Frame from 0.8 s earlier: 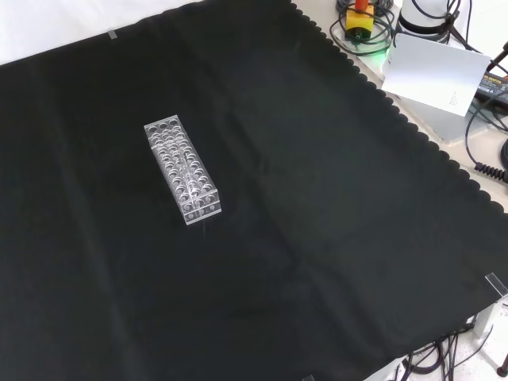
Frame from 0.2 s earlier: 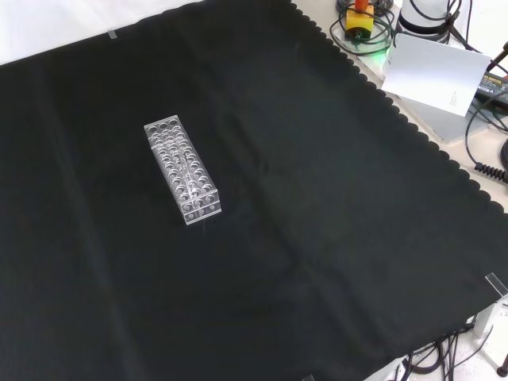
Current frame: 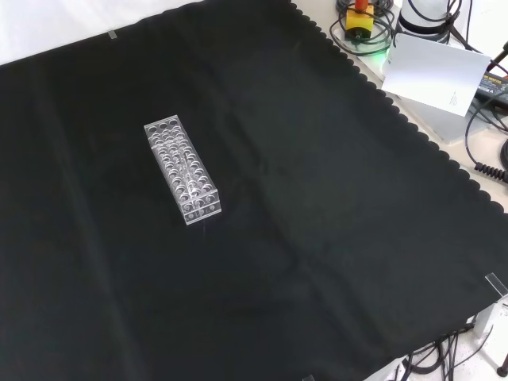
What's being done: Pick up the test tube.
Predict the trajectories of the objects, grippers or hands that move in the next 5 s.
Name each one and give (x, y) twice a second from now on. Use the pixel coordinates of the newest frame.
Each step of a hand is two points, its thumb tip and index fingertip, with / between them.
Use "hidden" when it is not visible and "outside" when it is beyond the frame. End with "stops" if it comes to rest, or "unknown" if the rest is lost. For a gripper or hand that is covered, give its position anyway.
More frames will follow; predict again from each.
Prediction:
white five-fingered robot hand: outside outside outside outside (205, 106)/(141, 107) (197, 132)/(141, 140) (194, 149)/(146, 159) (197, 156)/(153, 165) (199, 160)/(157, 168) (199, 162)/(161, 169) (194, 163)/(166, 168)

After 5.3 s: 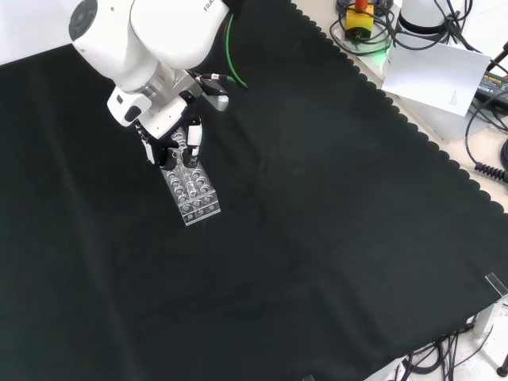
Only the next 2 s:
clear test tube: (184, 174) (187, 176) (186, 171) (184, 166) (183, 160)
white five-fingered robot hand: (190, 164)/(169, 167) (196, 166)/(175, 168) (194, 161)/(173, 163) (192, 156)/(171, 157) (190, 152)/(169, 152)

